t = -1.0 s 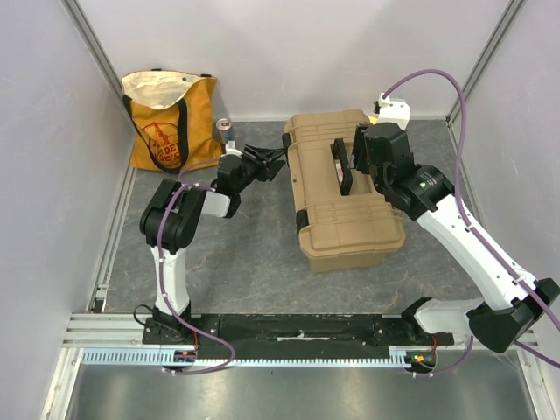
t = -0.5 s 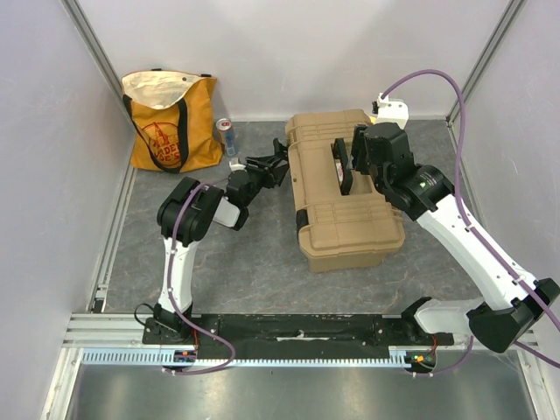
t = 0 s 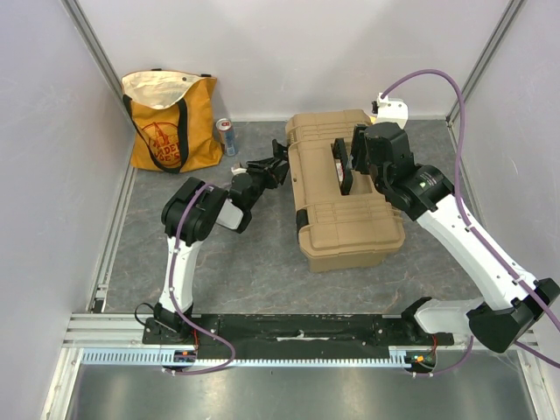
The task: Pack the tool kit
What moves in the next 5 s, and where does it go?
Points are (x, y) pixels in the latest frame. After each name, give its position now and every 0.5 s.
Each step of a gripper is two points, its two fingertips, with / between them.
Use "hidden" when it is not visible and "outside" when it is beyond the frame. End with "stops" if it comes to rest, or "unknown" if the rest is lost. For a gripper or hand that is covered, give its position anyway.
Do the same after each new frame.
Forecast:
robot's left gripper: (290, 162)/(287, 154) (285, 160)/(284, 157) (284, 148)/(283, 146) (287, 149)/(288, 146) (290, 150)/(291, 146) (290, 150)/(291, 146) (290, 153)/(291, 150) (291, 164)/(294, 159) (272, 175)/(278, 170) (244, 176)/(263, 165) (235, 175)/(254, 166)
robot's right gripper: (355, 150)/(375, 151) (352, 151)/(373, 152) (348, 153)/(370, 153) (321, 149)/(351, 143) (302, 129)/(332, 122) (302, 132)/(328, 123) (309, 130)/(331, 124) (308, 130)/(330, 125) (309, 119)/(339, 113) (339, 138)/(370, 135) (347, 163)/(350, 162)

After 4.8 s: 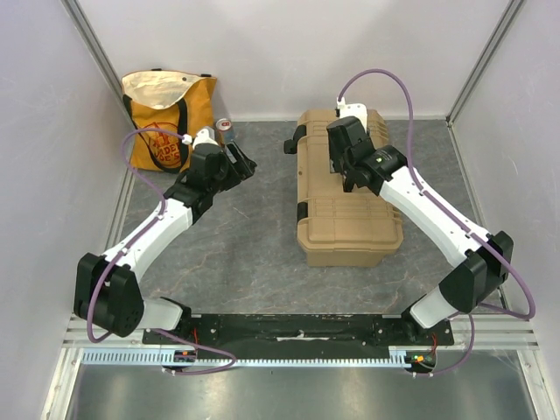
tan toolbox with black handle and latches: (347, 187) (346, 194) (345, 205) (345, 205) (345, 205) (345, 205) (345, 205) (345, 205) (345, 205) (344, 204) (335, 194)
robot's left gripper: (235, 175)/(254, 164) (250, 169)/(260, 164) (264, 172)/(270, 169) (269, 167)/(269, 167) (275, 168)/(275, 168) (280, 171)/(280, 171) (291, 172)/(291, 172) (270, 166)/(275, 165) (237, 161)/(260, 156) (219, 179)/(244, 176) (212, 188)/(237, 186)
robot's right gripper: (340, 160)/(356, 158) (344, 169)/(349, 169) (341, 174)/(365, 174) (399, 140)/(426, 146) (381, 164)/(407, 169) (378, 165)/(400, 169) (378, 165)/(399, 169) (379, 166)/(405, 172) (364, 164)/(390, 164) (335, 181)/(351, 179) (340, 172)/(341, 172)

